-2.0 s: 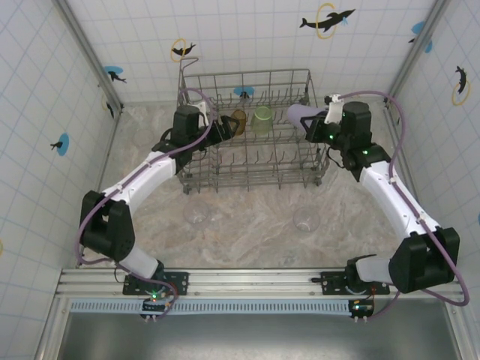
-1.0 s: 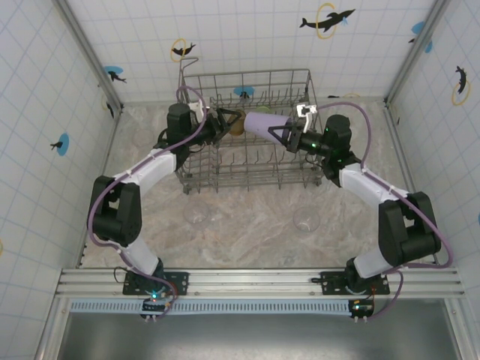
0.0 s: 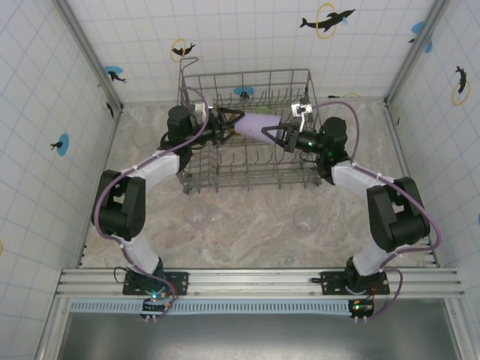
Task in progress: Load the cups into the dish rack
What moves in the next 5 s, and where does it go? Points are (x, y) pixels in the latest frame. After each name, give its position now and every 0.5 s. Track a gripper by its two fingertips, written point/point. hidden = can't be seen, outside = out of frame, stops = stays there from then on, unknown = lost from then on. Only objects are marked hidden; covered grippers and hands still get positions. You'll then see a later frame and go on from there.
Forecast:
purple cup: (257, 128) (254, 125) (251, 125) (253, 125) (254, 99) (244, 107) (236, 113) (228, 120) (222, 129) (224, 134) (227, 139)
robot's left gripper: (239, 128)/(244, 114) (240, 128)/(243, 114) (241, 124)/(241, 116) (243, 123)/(244, 115) (239, 96)/(244, 89) (228, 100)/(238, 94) (225, 100)/(241, 98) (211, 106)/(228, 107) (209, 118)/(225, 119) (211, 123)/(227, 125) (215, 125)/(231, 127)
robot's right gripper: (263, 129)/(263, 129) (259, 126)/(259, 126) (257, 128)/(257, 127) (256, 129)/(259, 126) (279, 123)/(292, 117) (298, 141)/(319, 140) (302, 155)/(324, 154) (303, 161)/(326, 161) (301, 163)/(324, 163) stops

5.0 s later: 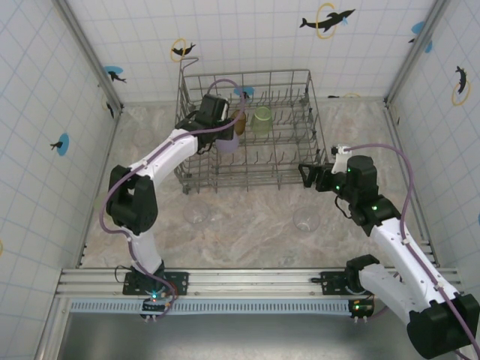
robot's left gripper: (215, 125)/(231, 127) (217, 129)/(233, 130) (215, 129)/(237, 131) (215, 120)/(241, 120) (193, 108)/(221, 104) (157, 121)/(184, 108) (129, 139)/(153, 120) (110, 163)/(130, 140) (101, 189)/(118, 166) (106, 202)/(122, 182) (115, 194)/(117, 192)

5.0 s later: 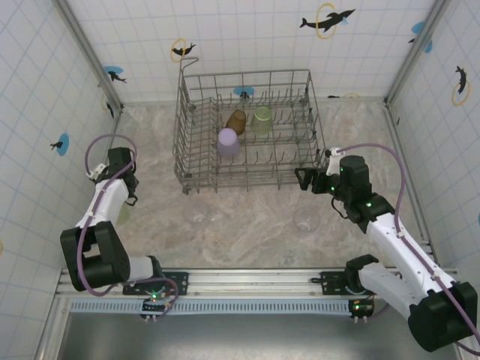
tall pale green cup: (113, 207) hidden hidden (124, 152) (130, 136) (145, 116) (174, 109) (213, 110) (244, 121) (260, 127) (265, 128)
robot's left gripper: (115, 194)/(117, 191) (122, 189)/(122, 188) (127, 176)/(127, 176) (131, 156)/(132, 155) (135, 131)/(135, 131) (144, 115)/(144, 114) (174, 107)/(174, 107) (212, 111)/(212, 111) (241, 122)/(241, 122) (259, 129)/(259, 129) (266, 129)/(267, 129)
robot's right gripper: (296, 170)/(319, 170) (296, 170)/(320, 170) (294, 170)/(317, 170) (288, 169)/(311, 168) (286, 169)/(310, 168) (286, 168)/(309, 168) (280, 162)/(300, 164) (277, 153)/(295, 158) (281, 133)/(294, 142) (283, 123)/(289, 136) (283, 122)/(287, 136)

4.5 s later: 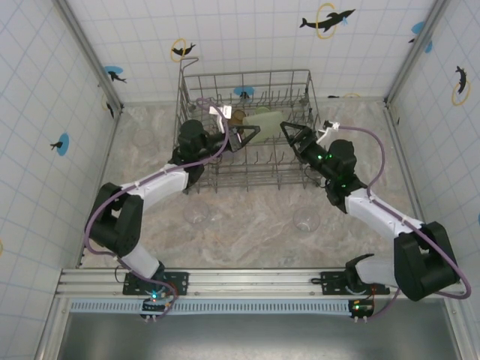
tall pale green cup: (260, 127) (265, 128) (270, 129) (275, 130) (281, 129) (283, 119) (283, 112) (290, 108) (287, 109) (284, 112) (284, 116)
robot's left gripper: (259, 129)/(259, 129) (267, 129)/(267, 129) (271, 132)/(271, 132) (271, 134)/(273, 134) (264, 137)/(274, 139) (233, 129)/(251, 131) (201, 128)/(225, 129) (165, 123)/(189, 117) (169, 125)/(192, 119) (155, 122)/(181, 116) (150, 126)/(176, 119)
robot's right gripper: (283, 123)/(289, 136) (283, 121)/(287, 136) (285, 117)/(287, 129) (288, 115)/(288, 125) (291, 116)/(294, 125) (291, 103)/(298, 111) (288, 95)/(300, 102) (290, 94)/(306, 98) (284, 88)/(301, 91) (283, 90)/(300, 91) (281, 99)/(298, 99)

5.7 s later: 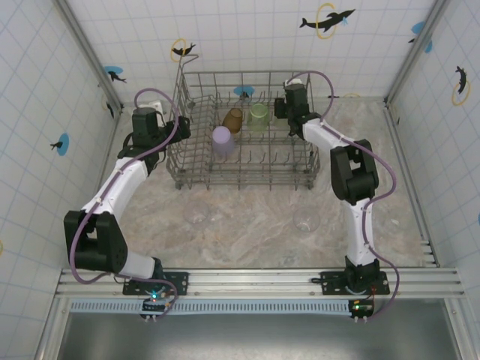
robot's left gripper: (165, 128)/(189, 121) (183, 124)/(204, 116) (174, 129)/(196, 120) (160, 132)/(184, 122) (157, 134)/(182, 123) (157, 134)/(181, 123) (161, 135)/(185, 125) stops
robot's right gripper: (279, 101)/(296, 100) (283, 99)/(300, 98) (282, 91)/(304, 91) (290, 96)/(316, 98) (310, 117)/(338, 124) (339, 141)/(368, 153) (388, 174)/(414, 194) (384, 197)/(407, 218) (380, 200)/(395, 214) (387, 208)/(387, 208) (377, 182)/(377, 182)

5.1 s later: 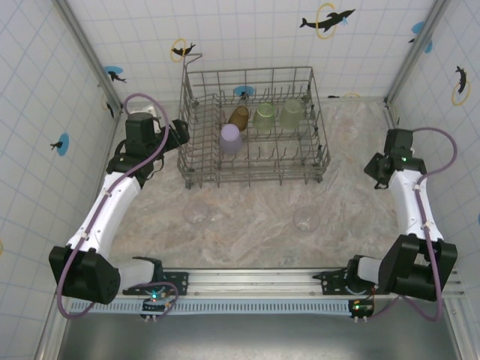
clear glass cup: hidden hidden hidden (299, 111) (275, 112) (261, 109) (255, 108) (254, 110) (254, 111) (255, 113) (257, 114)
robot's left gripper: (162, 135)/(186, 125) (163, 125)/(187, 115) (174, 112)/(197, 102) (190, 109)/(209, 99) (201, 104)/(218, 92) (222, 108)/(236, 95) (228, 110)/(240, 96) (237, 109)/(248, 97) (239, 106)/(245, 98) (242, 109)/(249, 101) (246, 114)/(255, 108)
robot's right gripper: (378, 173)/(379, 173) (372, 122)/(373, 123) (340, 106)/(340, 106) (296, 104)/(296, 105) (279, 109)/(279, 109) (264, 103)/(265, 103) (258, 106)/(258, 106) (255, 107)/(255, 107) (255, 107)/(254, 108) (259, 113)/(262, 115) (271, 122)/(281, 124)

